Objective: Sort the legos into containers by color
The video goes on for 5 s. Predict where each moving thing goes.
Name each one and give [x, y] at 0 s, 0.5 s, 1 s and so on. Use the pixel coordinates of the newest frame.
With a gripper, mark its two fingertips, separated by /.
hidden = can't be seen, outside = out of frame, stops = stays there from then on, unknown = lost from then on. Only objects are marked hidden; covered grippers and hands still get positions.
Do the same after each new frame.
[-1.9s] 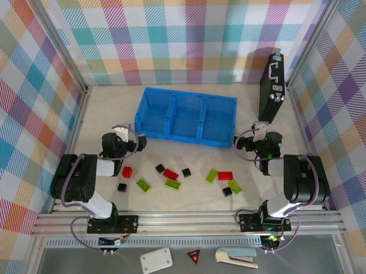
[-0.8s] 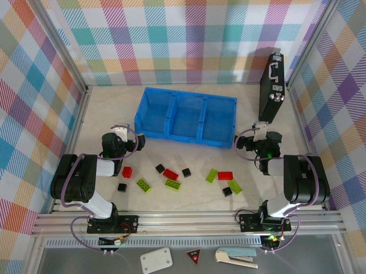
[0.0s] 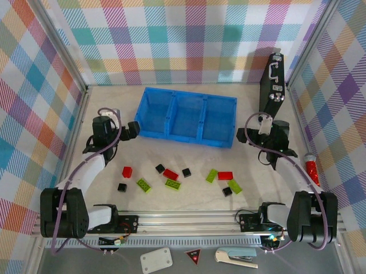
long red lego brick: [225, 176] [225, 176] [225, 176] [225, 176] [225, 176] [225, 176] [222, 168] [218, 154] [226, 144] [232, 133] [223, 124]
robot's left gripper: [117, 127]/[135, 124] [114, 124]/[133, 121] [113, 132]/[133, 131] [109, 130]/[130, 129] stops
robot's right gripper: [239, 131]/[253, 132] [223, 152]/[236, 154] [221, 173]/[238, 173] [217, 174]/[235, 173] [217, 176]/[233, 176] [218, 176]/[232, 176] [216, 169]/[229, 169] [211, 155]/[222, 154] [222, 144]/[233, 144] [228, 132]/[239, 132] [222, 119]/[232, 119]

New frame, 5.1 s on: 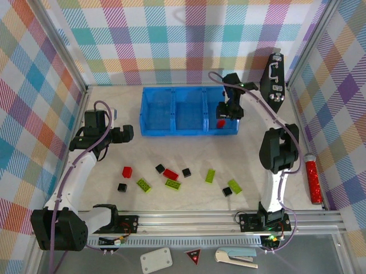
long red lego brick: [221, 123] [217, 106] stops
robot's left gripper: [108, 131]/[129, 130] [107, 131]/[129, 130] [113, 134]/[132, 132] [127, 143]/[145, 143] [123, 161]/[139, 160] [137, 167]/[151, 166] [151, 168]/[164, 165] [154, 168]/[165, 165] stops
robot's right gripper: [220, 118]/[231, 118] [218, 119]/[227, 118] [218, 125]/[228, 124] [220, 134]/[230, 133] [222, 142]/[232, 141] [222, 145]/[232, 144] stops

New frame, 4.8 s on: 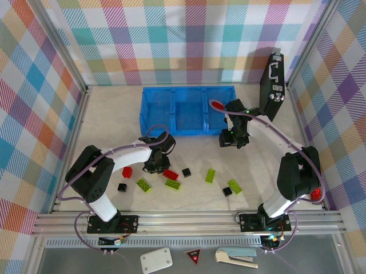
small black lego brick: [160, 170] [160, 157] [158, 136] [158, 125] stops
robot's left gripper: [157, 170]/[163, 168] [156, 155]/[163, 154] [153, 128]/[159, 127] [156, 125]/[162, 125] [156, 126]/[162, 127] [156, 126]/[163, 126] [155, 119]/[163, 119] [143, 123]/[152, 122] [126, 127]/[135, 126] stops
robot's right gripper: [223, 145]/[233, 145] [225, 144]/[235, 144] [228, 145]/[238, 144] [230, 145]/[240, 145] [230, 146]/[241, 146] [229, 146]/[240, 146] [226, 148]/[236, 147] [218, 153]/[228, 153] [213, 164]/[224, 165] [207, 172]/[217, 173] [205, 175]/[213, 176]

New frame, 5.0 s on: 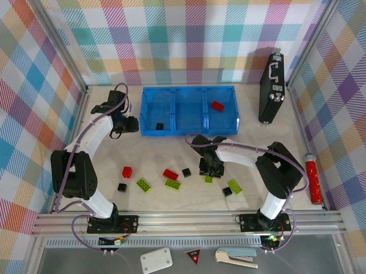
lime green lego brick: [209, 176] [210, 176] [210, 175] [202, 156] [196, 130] [190, 118] [190, 121] stops
robot's left gripper: [125, 129]/[134, 128] [125, 129]/[134, 128] [125, 129]/[134, 128] [125, 129]/[134, 128] [126, 129]/[135, 128] [126, 130]/[135, 129] [126, 130]/[135, 129] [126, 130]/[135, 129] [126, 133]/[135, 132] [125, 156]/[134, 155] [124, 166]/[135, 164]
robot's right gripper: [205, 175]/[214, 176] [206, 175]/[214, 177] [207, 176]/[214, 176] [199, 158]/[207, 158] [193, 130]/[200, 130] [188, 117]/[194, 117] [186, 122]/[193, 122] [185, 122]/[193, 121] [187, 114]/[195, 114] [193, 123]/[202, 123] [196, 129]/[205, 128]

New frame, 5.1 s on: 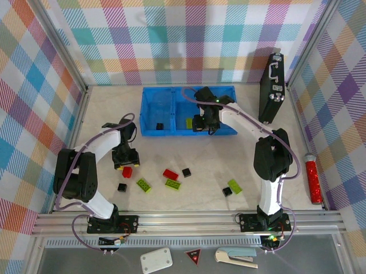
short red lego brick: [127, 172] [127, 172] [130, 169] [147, 149] [172, 129] [185, 120] [188, 119] [189, 119] [201, 115] [221, 107] hidden
robot's left gripper: [123, 168]/[135, 166] [123, 173]/[133, 172] [125, 172]/[132, 170] [141, 153]/[147, 150] [170, 129]/[173, 125] [185, 121]/[188, 116] [187, 120]/[189, 114] [188, 119]/[189, 113] [183, 123]/[187, 115] [164, 131]/[173, 125] [151, 143]/[161, 139]
robot's right gripper: [197, 129]/[206, 129] [198, 129]/[207, 129] [198, 130]/[208, 130] [200, 137]/[208, 137] [195, 135]/[204, 135] [188, 121]/[196, 119] [185, 120]/[192, 118] [185, 120]/[190, 119] [196, 119]/[201, 118] [219, 111]/[224, 111] [225, 111]/[231, 112]

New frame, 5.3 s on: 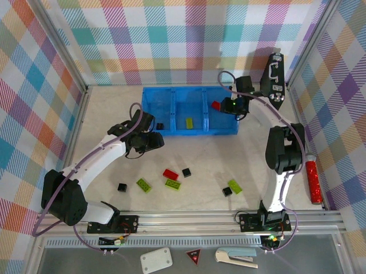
robot's left gripper: [149, 146]/[159, 143] [148, 146]/[159, 143] [147, 152]/[158, 149] [157, 162]/[168, 162] [164, 176]/[179, 178] [164, 182]/[180, 185] [164, 184]/[180, 188] [166, 185]/[179, 188] [173, 171]/[186, 173] [176, 135]/[188, 135] [183, 112]/[194, 110]
robot's right gripper: [223, 109]/[229, 110] [216, 108]/[224, 110] [216, 110]/[224, 111] [220, 123]/[229, 124] [224, 129]/[233, 130] [224, 130]/[234, 131] [225, 130]/[234, 131] [225, 131]/[235, 132] [228, 133]/[237, 134] [230, 140]/[240, 141] [231, 143]/[241, 144]

